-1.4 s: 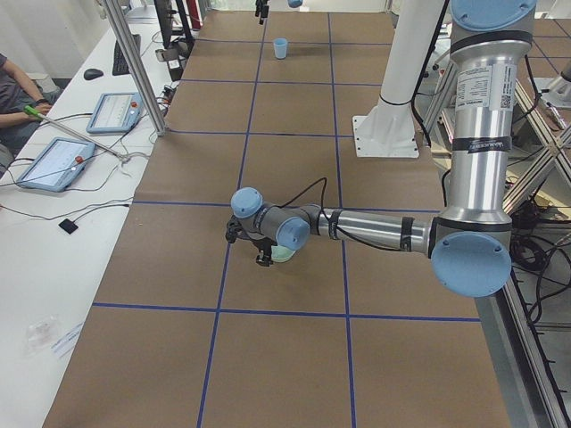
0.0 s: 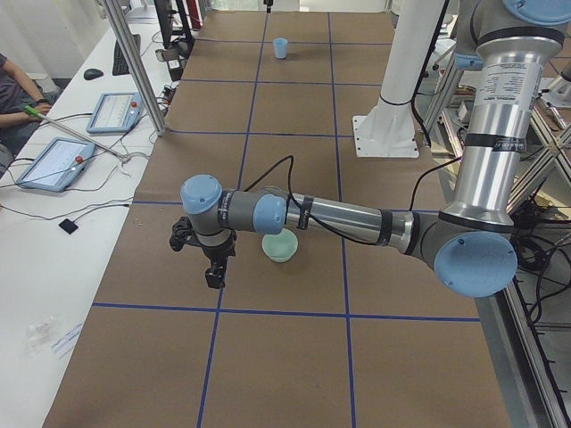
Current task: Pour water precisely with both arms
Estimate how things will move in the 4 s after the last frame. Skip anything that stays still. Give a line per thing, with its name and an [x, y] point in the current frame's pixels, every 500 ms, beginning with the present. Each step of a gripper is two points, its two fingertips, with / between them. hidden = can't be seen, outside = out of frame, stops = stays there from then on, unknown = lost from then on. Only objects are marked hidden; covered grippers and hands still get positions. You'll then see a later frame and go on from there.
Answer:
robot's left gripper: [221, 286]/[231, 257] [222, 290]/[230, 260] [229, 281]/[236, 251] [229, 276]/[237, 246] [228, 270]/[236, 240] [229, 271]/[237, 241] [229, 269]/[237, 239] [228, 265]/[238, 235] [228, 263]/[237, 234]
robot's right gripper: [268, 13]/[265, 5] [271, 13]/[268, 5] [274, 15]/[272, 7] [275, 16]/[273, 8] stops

